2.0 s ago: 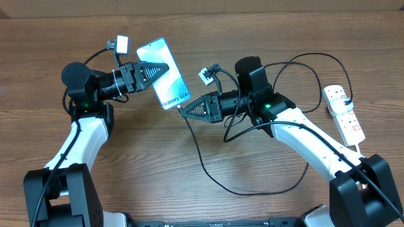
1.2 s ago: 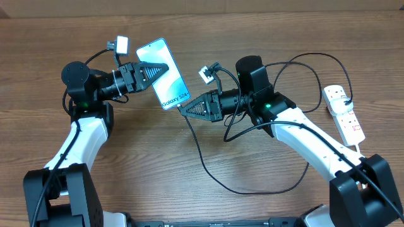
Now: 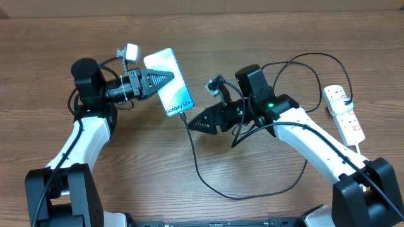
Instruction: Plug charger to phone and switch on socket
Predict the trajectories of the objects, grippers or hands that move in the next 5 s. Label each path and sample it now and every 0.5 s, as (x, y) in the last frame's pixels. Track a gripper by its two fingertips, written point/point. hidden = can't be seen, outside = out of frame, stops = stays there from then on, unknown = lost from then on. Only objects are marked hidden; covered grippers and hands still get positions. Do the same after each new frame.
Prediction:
Galaxy smartphone with blue screen: (169, 82) (172, 83) (174, 84) (176, 84) (181, 88) (194, 105) (192, 118) (184, 124) (183, 130) stops
robot's left gripper: (172, 77)/(172, 77) (177, 79)/(177, 79) (178, 79)/(178, 79) (178, 77)/(178, 77) (185, 85)/(185, 85) (199, 98)/(199, 98) (194, 123)/(194, 123) (188, 125)/(188, 125) (182, 131)/(188, 129) (178, 129)/(189, 123) (178, 131)/(188, 128)
robot's right gripper: (191, 127)/(200, 121) (180, 141)/(195, 125) (194, 121)/(197, 118) (191, 117)/(191, 117) (193, 122)/(194, 122) (193, 127)/(213, 112) (220, 138)/(248, 118) (216, 138)/(244, 119) (213, 136)/(241, 119) stops

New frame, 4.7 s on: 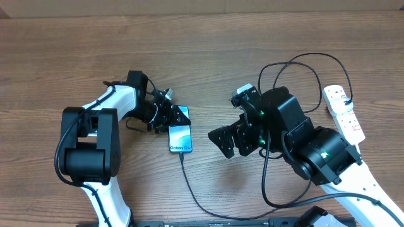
Galaxy smartphone with blue screen: (180, 129) (181, 132) (183, 126) (185, 121) stops
robot's left gripper: (177, 128)/(187, 124) (178, 133)/(188, 131) (180, 119)/(192, 117) (176, 126)/(190, 124) (174, 117)/(190, 112) (145, 127)/(170, 119) (91, 114)/(131, 107) (62, 176)/(106, 162) stops
robot's right gripper: (212, 135)/(240, 118) (213, 136)/(240, 118) (213, 137)/(241, 120) (212, 136)/(240, 119) (212, 136)/(239, 120) (218, 122)/(249, 114) (327, 103)/(339, 118) (362, 129)/(362, 129) (360, 117)/(360, 117) (363, 118)/(363, 118) (354, 115)/(354, 115)

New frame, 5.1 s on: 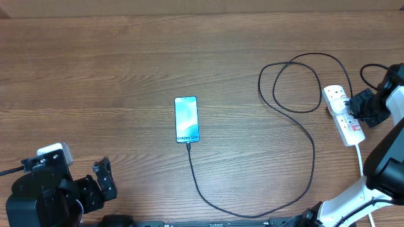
robot's left gripper: (60, 177)/(105, 162) (60, 177)/(105, 162) (60, 177)/(105, 162) (60, 177)/(105, 162) (60, 177)/(105, 162) (60, 177)/(105, 162) (60, 177)/(105, 162) (59, 178)/(104, 163) (44, 216)/(92, 200) outside/(85, 221) outside
robot's right gripper: (354, 113)/(354, 113) (352, 113)/(352, 113) (350, 113)/(350, 113) (353, 122)/(353, 122) (371, 123)/(371, 123) (363, 127)/(363, 127) (362, 128)/(362, 128) (377, 110)/(377, 110) outside outside outside

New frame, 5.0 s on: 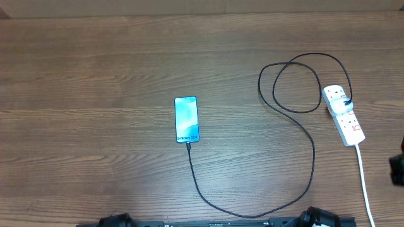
robot's left gripper: outside outside (68, 139)/(112, 135) (93, 133)/(125, 127) (95, 137)/(125, 130) stops
robot's right gripper: outside outside outside outside outside outside outside (327, 132)/(370, 124) (306, 120)/(337, 124) (302, 123)/(332, 129) (302, 123)/(332, 128)

